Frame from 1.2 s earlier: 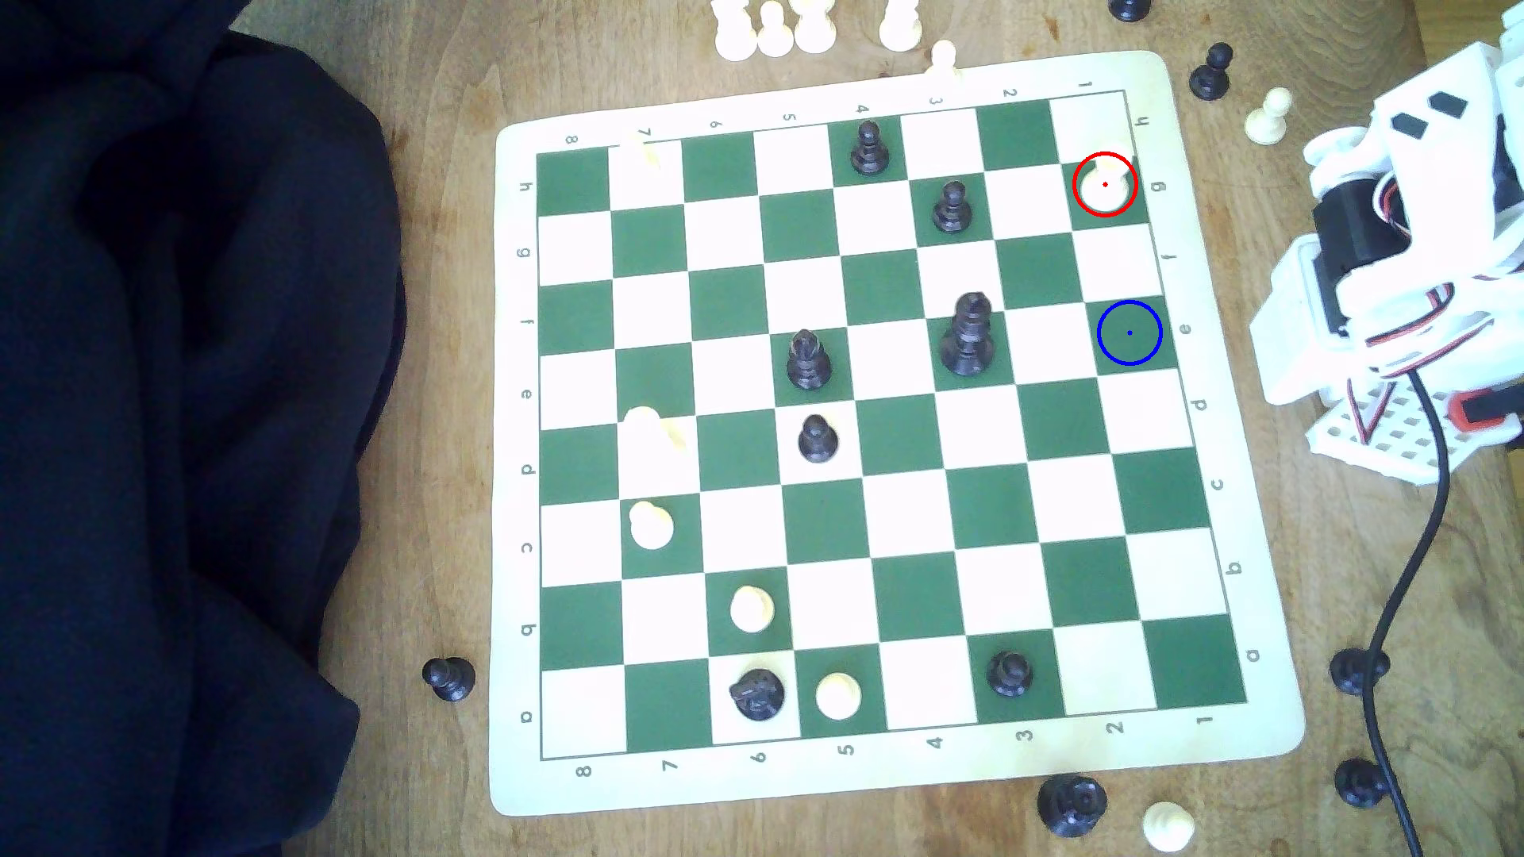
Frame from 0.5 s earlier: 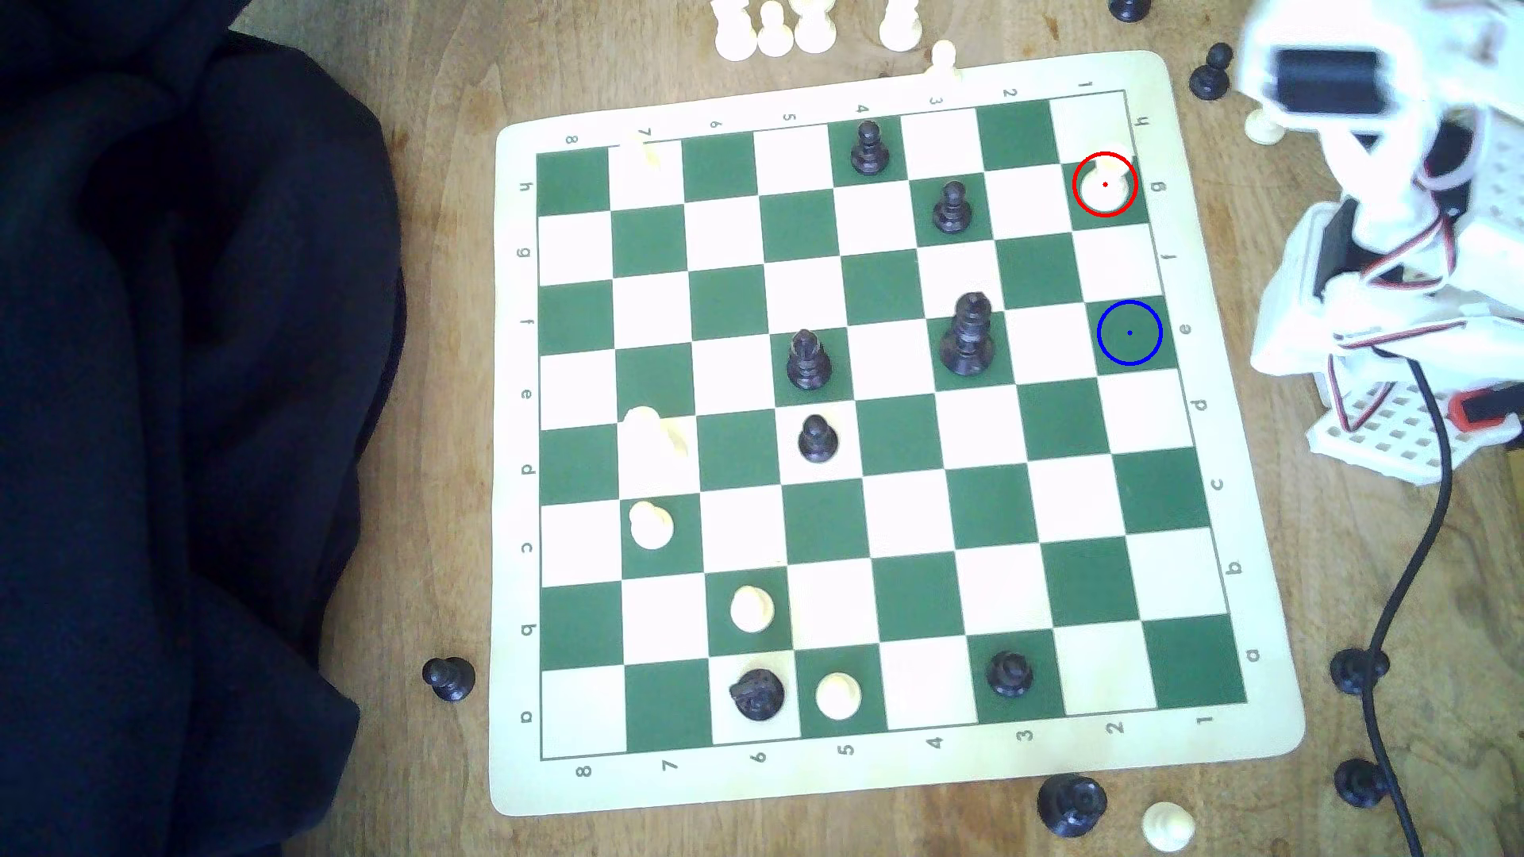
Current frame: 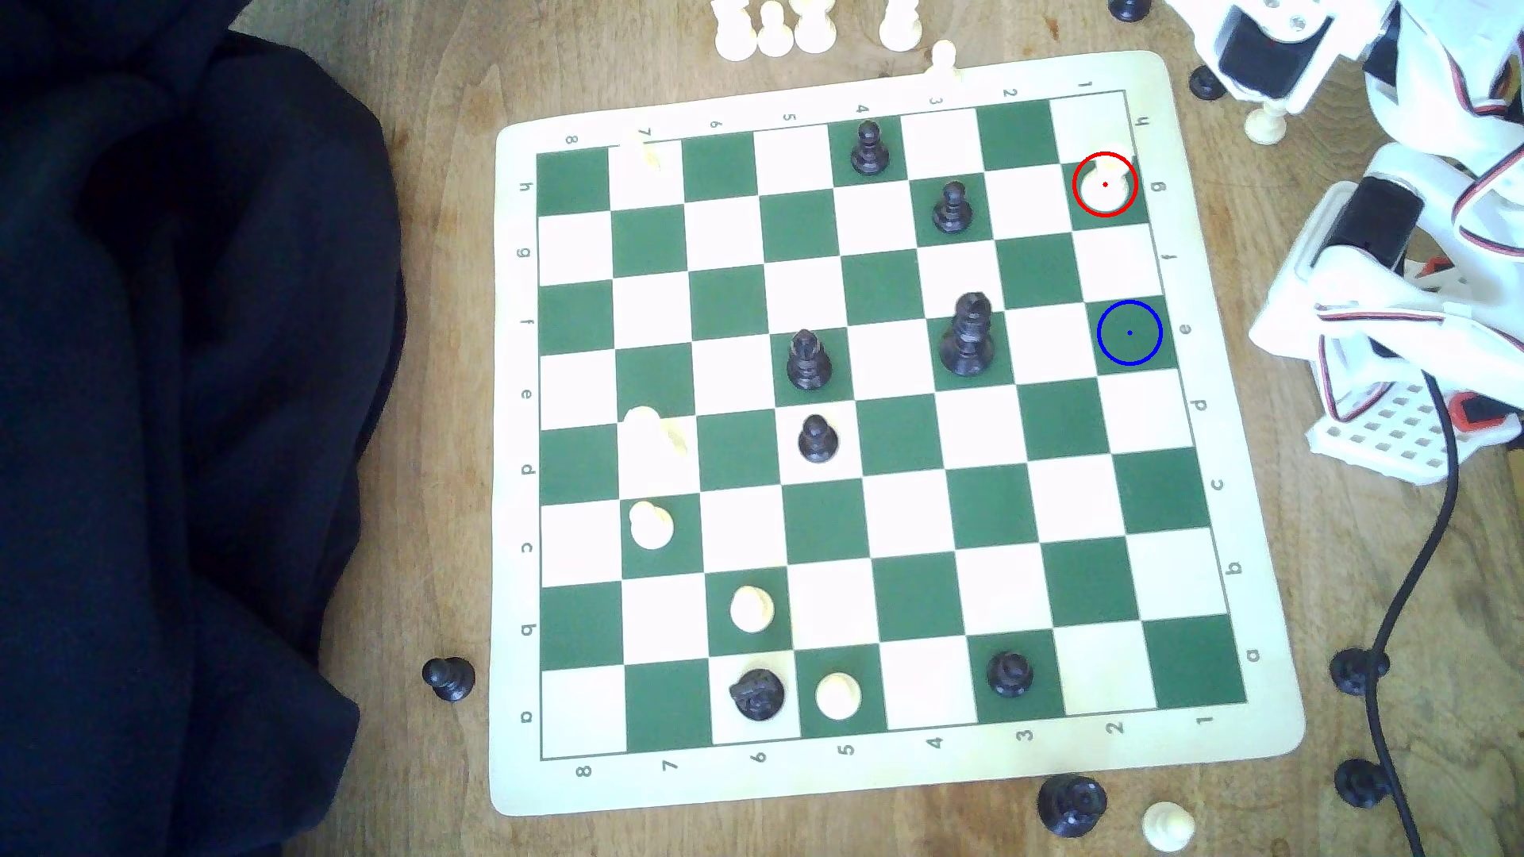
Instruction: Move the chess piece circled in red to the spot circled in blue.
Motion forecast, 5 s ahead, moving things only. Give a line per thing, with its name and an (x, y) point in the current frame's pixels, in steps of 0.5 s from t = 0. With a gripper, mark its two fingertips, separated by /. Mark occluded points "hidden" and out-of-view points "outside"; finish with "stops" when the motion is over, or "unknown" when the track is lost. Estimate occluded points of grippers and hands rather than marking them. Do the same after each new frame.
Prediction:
white chess piece: (1110, 179) (1110, 179) (1110, 179) (1110, 179) (1110, 179) (1110, 179) (1114, 179) (1122, 179) (1132, 268) (1138, 322) (1138, 323)
gripper: outside (1156, 86)/(1144, 98) (1150, 149)/(1115, 176) (1137, 162)/(1107, 187) (1109, 140)/(1085, 159) (1108, 141)/(1083, 162) (1103, 150)/(1089, 162) (1125, 143)/(1113, 156) (1151, 280)/(1145, 297) (1124, 299)/(1119, 316) (1122, 294)/(1117, 311)

